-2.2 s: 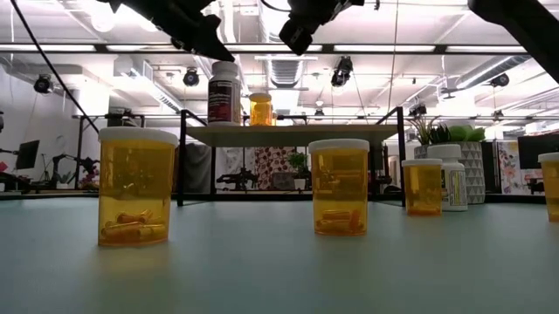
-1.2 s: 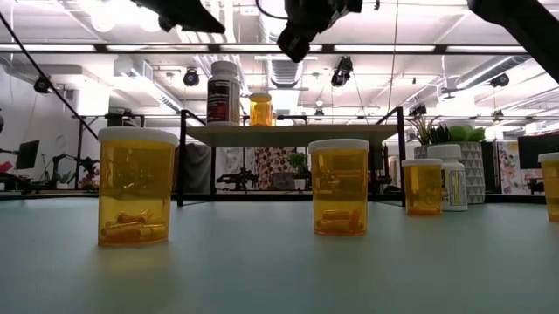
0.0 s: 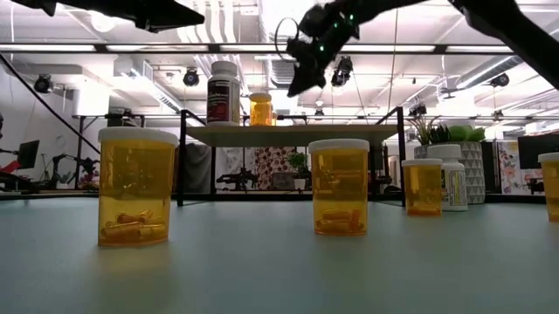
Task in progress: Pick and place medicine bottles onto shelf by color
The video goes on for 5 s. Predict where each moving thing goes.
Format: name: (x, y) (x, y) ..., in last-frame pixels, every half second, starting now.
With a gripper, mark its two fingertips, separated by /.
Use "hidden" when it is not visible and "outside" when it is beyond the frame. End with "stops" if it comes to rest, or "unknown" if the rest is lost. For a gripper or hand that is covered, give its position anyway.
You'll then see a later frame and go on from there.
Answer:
amber pill bottle with white cap: (339, 187) (339, 187) (339, 187) (339, 187) (339, 187) (339, 187) (339, 187) (339, 187) (339, 187) (339, 187) (324, 127)
robot's left gripper: (202, 19)/(202, 19) (202, 20)/(202, 20) (203, 18)/(203, 18) (204, 18)/(204, 18) (204, 23)/(204, 23) outside outside outside outside outside outside
robot's right gripper: (287, 96)/(287, 96) (281, 120)/(282, 120) (277, 118)/(277, 118) (275, 117)/(276, 117) (280, 100)/(280, 101) (283, 47)/(282, 48) (323, 53)/(322, 54) (348, 53)/(329, 77) (357, 118)/(333, 133) (350, 165)/(326, 168) (334, 142)/(322, 149)

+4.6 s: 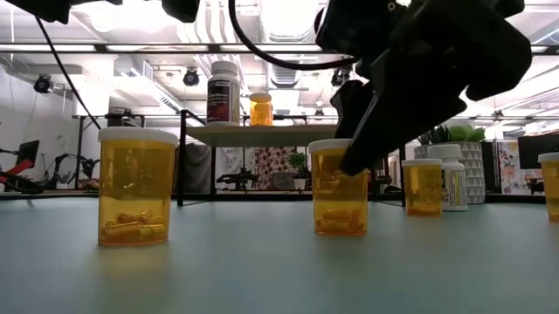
amber pill bottle with white cap: (339, 187) (320, 112) (306, 53) (307, 65) (303, 104) (303, 113) stops
robot's right gripper: (347, 164)/(326, 167) (329, 118)/(318, 128) (300, 26)/(297, 38) (303, 59)/(311, 65) (297, 99)/(306, 103) (297, 107)/(306, 110) (298, 110)/(307, 113) (295, 115)/(304, 118) (292, 111)/(303, 115) (287, 98)/(299, 104) (276, 69)/(283, 77)

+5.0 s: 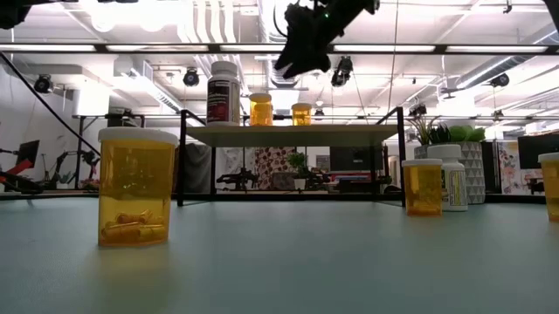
robot's right gripper: (276, 69)/(283, 77) (273, 57)/(276, 62) (275, 84)/(275, 84) (275, 107)/(275, 107) (274, 110)/(274, 110) (270, 90)/(270, 90) (257, 99)/(257, 99) (259, 105)/(259, 105) (259, 103)/(259, 103) (262, 87)/(262, 87) (272, 75)/(272, 75)

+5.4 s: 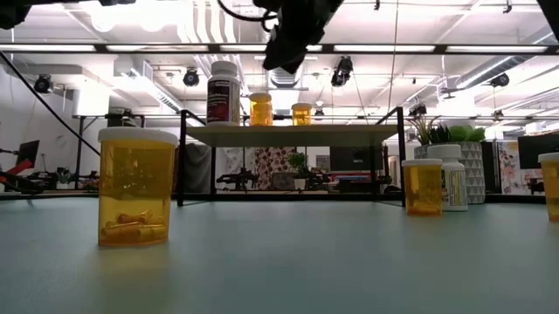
amber pill bottle with white cap: (136, 186) (136, 186) (136, 186) (136, 186) (136, 185) (170, 130) (234, 55) (268, 76) (302, 96) (317, 110) (320, 116)
robot's right gripper: (267, 63)/(267, 63) (219, 47)/(219, 47) (198, 59)/(195, 78) (147, 141)/(153, 160) (126, 128)/(134, 145) (146, 102)/(150, 121) (251, 6)/(258, 24) (292, 49)/(302, 57) (305, 87)/(312, 92) (311, 106)/(319, 109) (311, 110)/(319, 114)

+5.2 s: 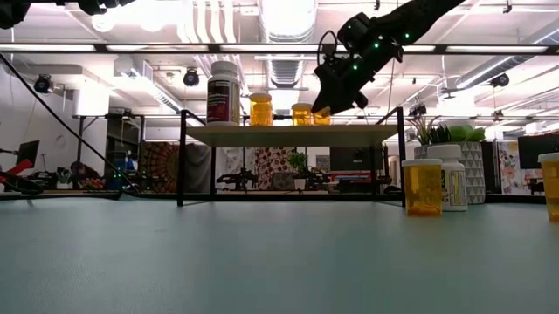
amber pill bottle with white cap: (321, 118) (323, 120) (323, 120) (318, 120) (312, 120) (307, 120) (304, 120) (303, 120) hidden (300, 120) (299, 120)
robot's right gripper: (311, 111)/(320, 115) (312, 99)/(323, 105) (338, 108)/(344, 108) (330, 117)/(330, 117) (323, 118)/(323, 118) (315, 121)/(315, 121) (311, 120)/(311, 120) (302, 94)/(302, 94) (297, 112)/(297, 112) (297, 112)/(297, 112) (294, 102)/(294, 102)

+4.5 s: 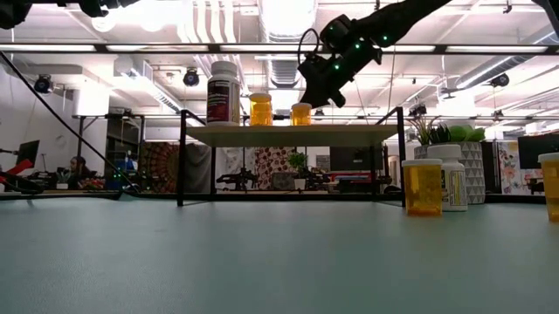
amber pill bottle with white cap: (423, 188) (423, 188) (423, 188) (423, 188) (423, 188) (423, 188) (423, 188) (422, 188) (416, 179) (374, 113) (329, 62)
robot's right gripper: (297, 112)/(297, 112) (294, 104)/(294, 104) (296, 75)/(296, 75) (338, 67)/(338, 67) (431, 113)/(431, 113) (424, 130)/(428, 135) (410, 144)/(431, 152) (410, 174)/(430, 175) (415, 173)/(428, 175) (363, 92)/(377, 107) (324, 46)/(336, 61)

